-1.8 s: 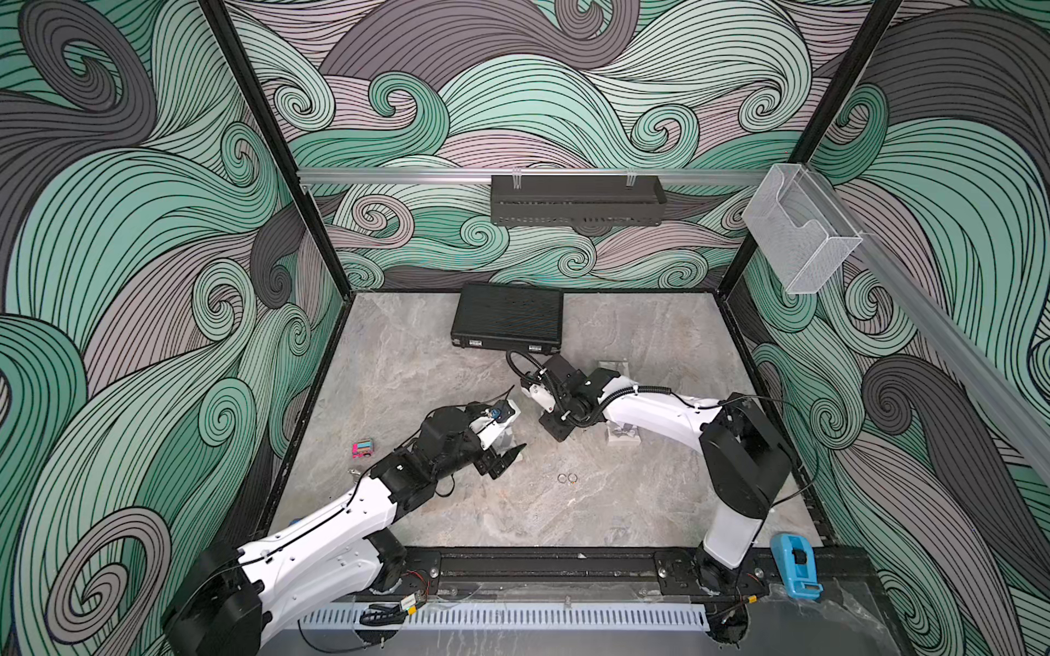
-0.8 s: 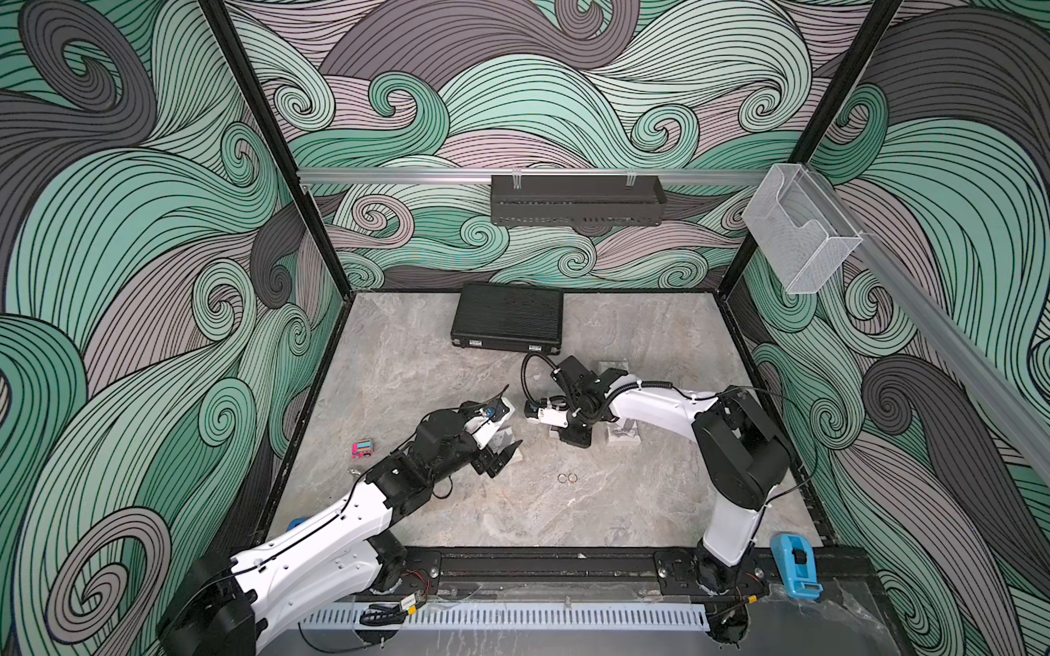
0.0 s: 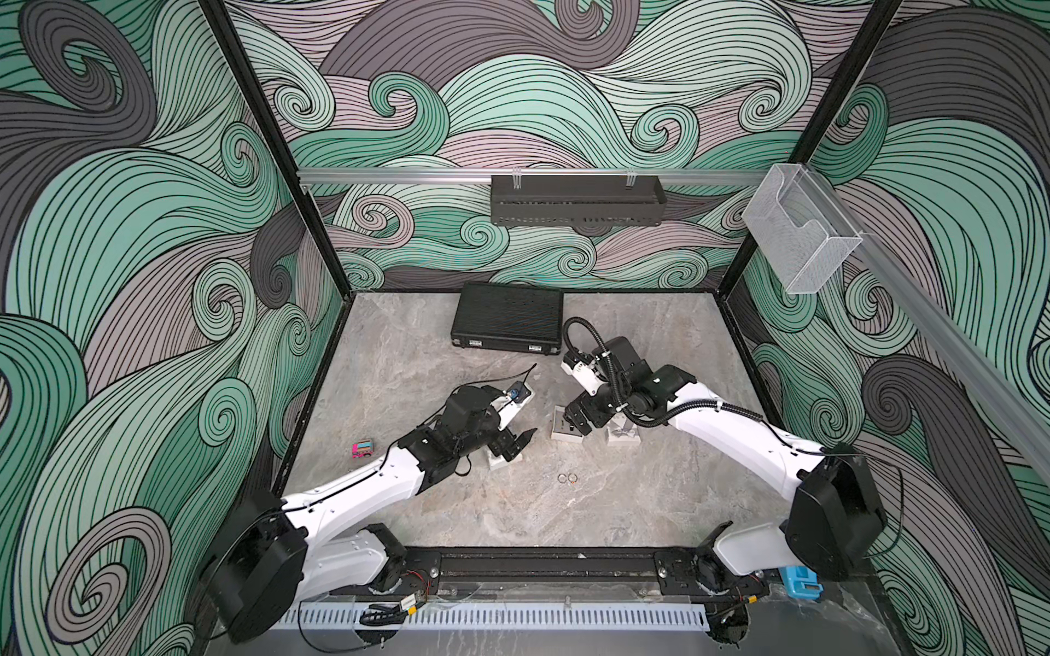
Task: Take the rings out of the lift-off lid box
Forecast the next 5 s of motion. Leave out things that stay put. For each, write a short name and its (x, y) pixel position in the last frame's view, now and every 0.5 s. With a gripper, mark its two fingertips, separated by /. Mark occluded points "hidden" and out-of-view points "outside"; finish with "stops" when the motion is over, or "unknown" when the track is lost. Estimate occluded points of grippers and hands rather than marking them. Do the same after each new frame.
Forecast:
robot's left gripper: (506, 395)/(534, 429) (521, 381)/(547, 412) (528, 386)/(553, 417) (529, 387)/(554, 417) (529, 390)/(553, 420) stops
robot's right gripper: (565, 418)/(593, 392) (571, 420)/(597, 414) (568, 424)/(583, 422) (567, 423)/(577, 423) (568, 423)/(576, 423) (571, 424)/(573, 424) (568, 425)/(570, 424) (568, 424)/(570, 424) (564, 419)/(566, 419) (566, 419)/(568, 419) (561, 411)/(563, 411)

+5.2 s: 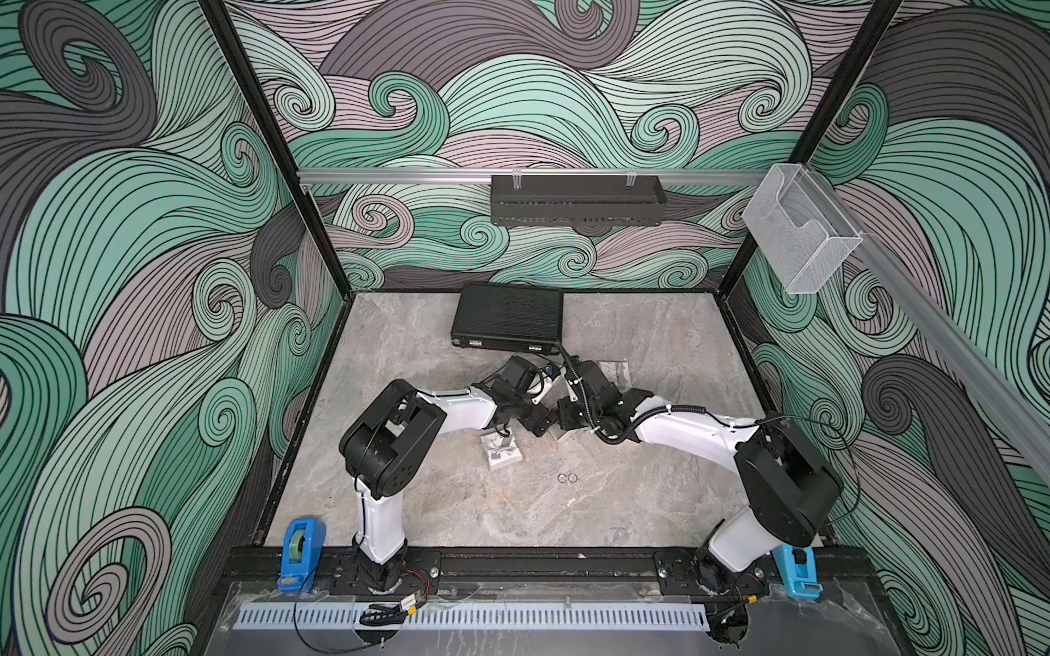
black ring: hidden (579, 436) (583, 458) (585, 473) stops
robot's right gripper: (561, 411)/(563, 410) (569, 416)/(571, 415) (587, 470)/(589, 470) (577, 469)/(580, 469) (585, 474)/(591, 475) (584, 474)/(591, 474) (576, 439)/(610, 434) (571, 416)/(579, 413) (565, 416)/(571, 414) stops

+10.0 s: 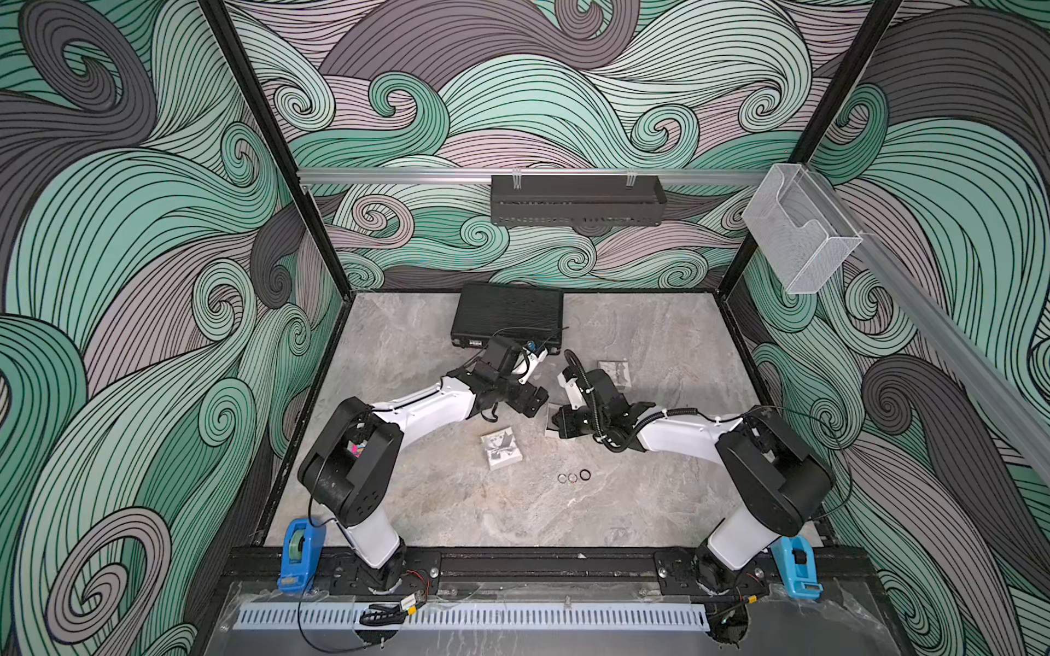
robot's left gripper: (519, 378)/(546, 398) (511, 397)/(538, 417) stops
robot's right gripper: (553, 420)/(553, 420) (551, 419)/(552, 419) (553, 419)/(553, 419) (556, 419)/(557, 419) (587, 420)/(587, 420) (568, 416)/(576, 414) (553, 424)/(565, 420) stops

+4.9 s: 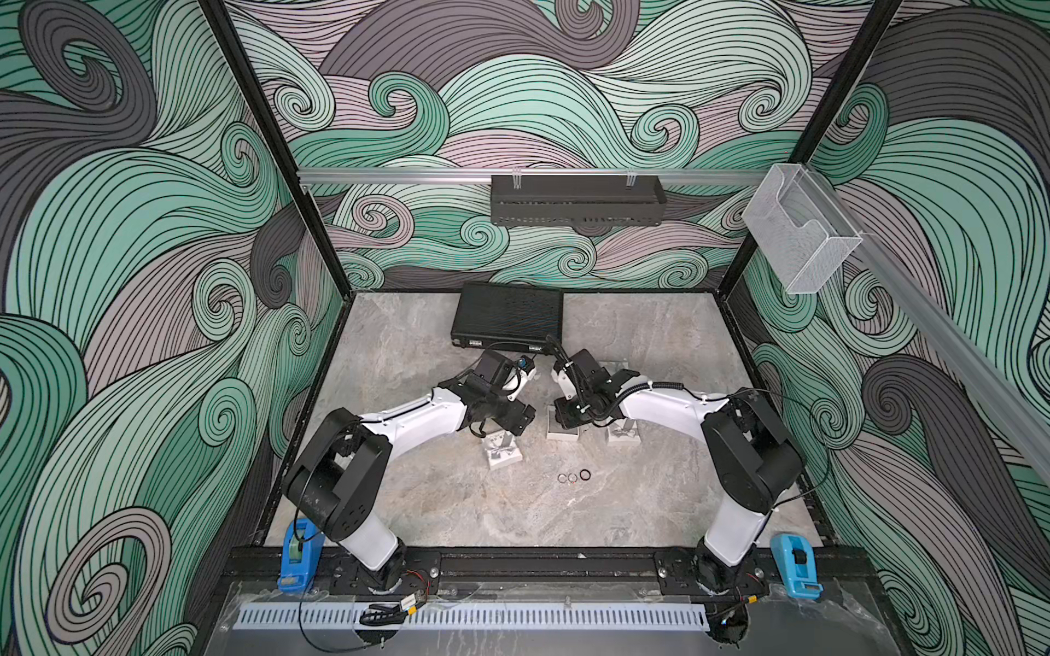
white gift box lid with bow: (623, 431) (623, 431) (623, 431) hidden (623, 431) (623, 431) (623, 431) (623, 431) (622, 430) (622, 430) (610, 414)
robot's left gripper: (505, 397)/(532, 419) (505, 397)/(532, 419) (507, 398)/(535, 419) (508, 399)/(535, 420) (509, 400)/(536, 421) (515, 405)/(541, 426) (522, 408)/(547, 430) (525, 410)/(550, 432) (511, 396)/(539, 419) (503, 404)/(530, 429) (510, 409)/(534, 439)
robot's right gripper: (557, 419)/(564, 417) (572, 417)/(579, 414) (608, 470)/(617, 469) (594, 472)/(603, 471) (595, 460)/(616, 456) (613, 419)/(653, 420) (609, 427)/(647, 427) (604, 424)/(642, 424) (602, 426)/(635, 424) (605, 428)/(633, 426) (592, 407)/(621, 403)

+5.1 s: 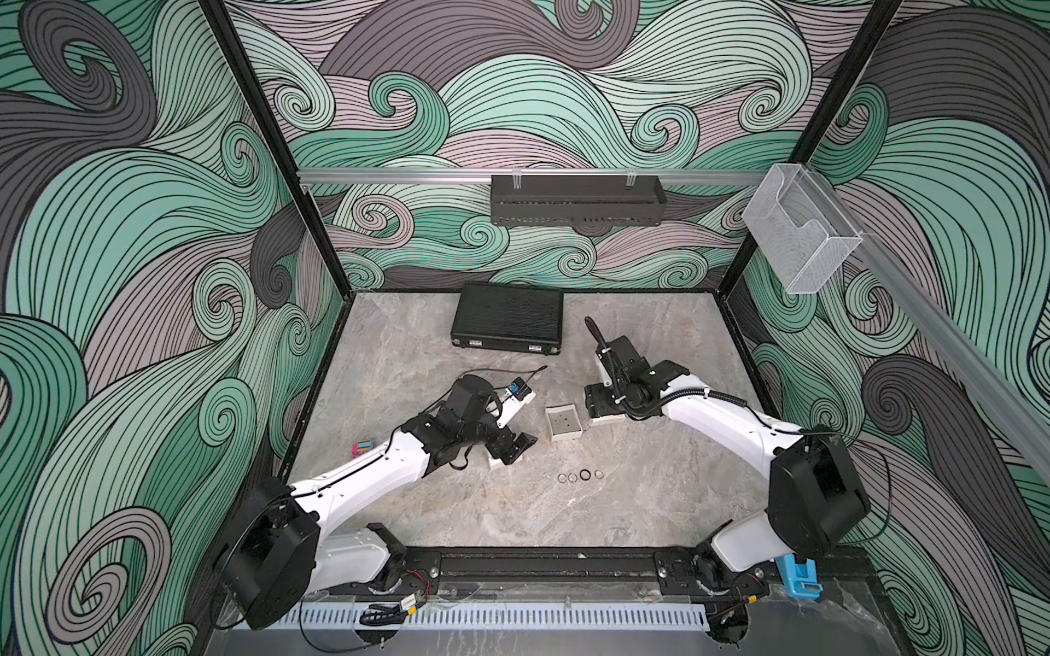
white gift box lid with bow: (607, 410) (577, 415) (568, 417) stops
robot's left gripper: (511, 410)/(535, 440) (518, 413)/(538, 447) (518, 413)/(538, 447) (518, 413)/(538, 447) (517, 416)/(537, 449) (516, 417)/(537, 450) (516, 417)/(537, 450) (524, 400)/(546, 430) (523, 391)/(548, 417) stops
robot's right gripper: (587, 405)/(616, 401) (560, 413)/(587, 407) (551, 416)/(578, 410) (550, 415)/(577, 410) (548, 416)/(576, 411) (547, 417)/(576, 412) (546, 419)/(578, 413) (559, 405)/(597, 398) (573, 417)/(609, 413) stops

